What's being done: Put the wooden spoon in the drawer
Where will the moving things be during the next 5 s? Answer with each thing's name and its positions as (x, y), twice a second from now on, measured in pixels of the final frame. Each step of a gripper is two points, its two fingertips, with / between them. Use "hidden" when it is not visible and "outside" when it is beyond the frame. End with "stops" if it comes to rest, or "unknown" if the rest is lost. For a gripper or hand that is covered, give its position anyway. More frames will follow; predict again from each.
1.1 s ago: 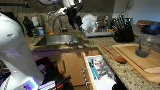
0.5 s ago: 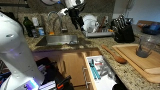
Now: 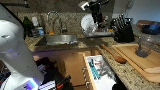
wooden spoon: (116, 56) (116, 56) (116, 56) (116, 56) (116, 56) (116, 56) (116, 55) (116, 53) (116, 45) (115, 57) (114, 62)
gripper: (100, 27)/(96, 23) (103, 33)/(101, 28) (106, 40)/(105, 36) (110, 49)/(113, 45) (111, 52)/(115, 48) (110, 57)/(114, 54) (111, 56)/(114, 54) (113, 55)/(114, 54) (115, 45)/(115, 44) (112, 60)/(113, 59) (108, 63)/(109, 61)

